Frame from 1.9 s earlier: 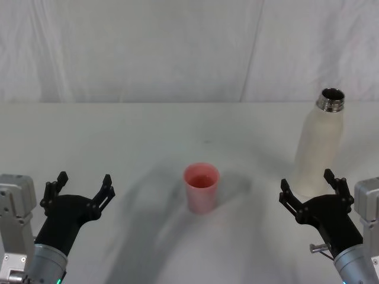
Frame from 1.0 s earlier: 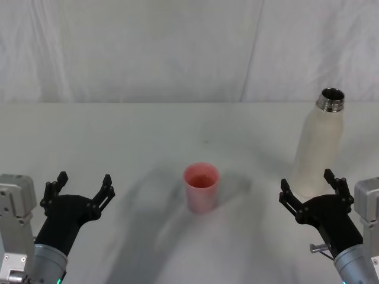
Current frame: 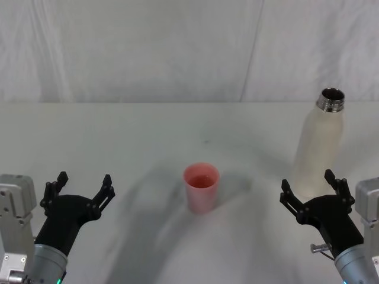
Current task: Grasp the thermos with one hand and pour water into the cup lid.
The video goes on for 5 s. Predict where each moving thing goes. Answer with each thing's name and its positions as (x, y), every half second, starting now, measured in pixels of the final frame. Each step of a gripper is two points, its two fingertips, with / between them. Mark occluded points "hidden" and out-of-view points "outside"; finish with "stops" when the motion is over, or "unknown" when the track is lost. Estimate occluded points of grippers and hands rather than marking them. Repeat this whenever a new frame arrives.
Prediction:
cream thermos bottle: (319, 146) (319, 146) (319, 146) (319, 146) (319, 146) (319, 146) (319, 146) (319, 146) (321, 136) (324, 127) (320, 123)
robot's right gripper: (285, 181)/(325, 173) (295, 172)/(335, 167) (302, 163)/(341, 159) (301, 158)/(338, 155) (302, 151)/(338, 148) (297, 146)/(333, 143) (297, 145)/(333, 142) (298, 145)/(332, 142) (299, 144)/(333, 141) (301, 129)/(336, 125) (301, 126)/(336, 119)

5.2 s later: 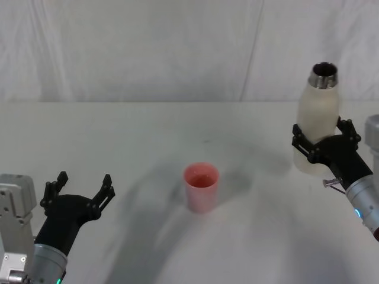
cream thermos bottle: (317, 122) (300, 122) (287, 127) (275, 135) (268, 144) (264, 152) (264, 154) (263, 150) (263, 149) stops
robot's right gripper: (296, 126)/(331, 116) (278, 128)/(312, 107) (268, 136)/(298, 109) (261, 148)/(286, 119) (255, 159)/(276, 128) (253, 167)/(269, 136) (255, 170)/(268, 138) (255, 165)/(266, 132) (256, 163)/(266, 131) stops

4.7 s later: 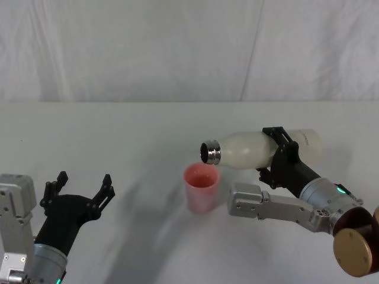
cream thermos bottle: (263, 149) (262, 146) (261, 145) (262, 145) (264, 144) (264, 143) (265, 142) (265, 140) (266, 138) (269, 136) (270, 135)
robot's right gripper: (255, 164)/(265, 131) (255, 160)/(264, 127) (253, 160)/(261, 127) (256, 159)/(262, 127) (258, 159)/(263, 126) (258, 157)/(262, 124) (259, 156)/(263, 123) (259, 155)/(263, 122) (260, 152)/(264, 119) (263, 150)/(267, 117) (265, 150)/(268, 116)

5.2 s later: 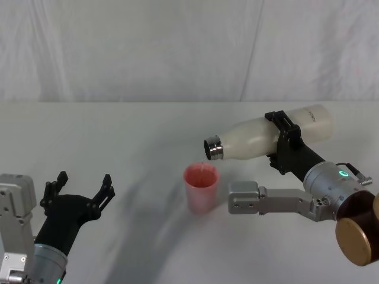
cream thermos bottle: (271, 135) (271, 135) (267, 134) (265, 133) (268, 134) (278, 133) (287, 133) (293, 131) (293, 131) (299, 132) (308, 135)
robot's right gripper: (264, 149)/(267, 116) (264, 149)/(267, 116) (258, 149)/(268, 116) (255, 148)/(270, 115) (256, 148)/(275, 116) (261, 145)/(287, 117) (266, 142)/(298, 119) (273, 137)/(308, 119) (272, 137)/(307, 119) (277, 136)/(314, 121) (288, 137)/(325, 128)

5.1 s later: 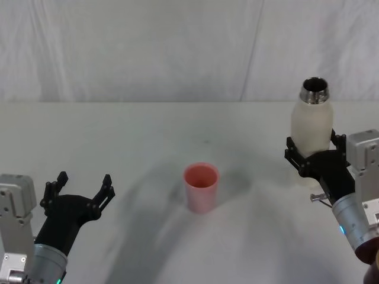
cream thermos bottle: (310, 136) (315, 141) (315, 144) (315, 146) stops
robot's right gripper: (290, 138)/(327, 130) (294, 142)/(330, 137) (295, 145)/(331, 141) (294, 146)/(330, 142) (295, 147)/(331, 144) (296, 148)/(331, 144) (296, 147)/(331, 144) (295, 148)/(332, 144) (295, 148)/(332, 144) (297, 151)/(335, 147) (301, 153)/(340, 149)

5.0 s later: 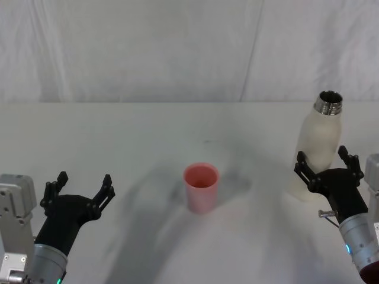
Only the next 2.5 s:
robot's right gripper: (301, 153)/(340, 149) (305, 164)/(346, 159) (299, 182)/(340, 177) (282, 192)/(322, 183) (270, 192)/(308, 182) (267, 190)/(305, 180)

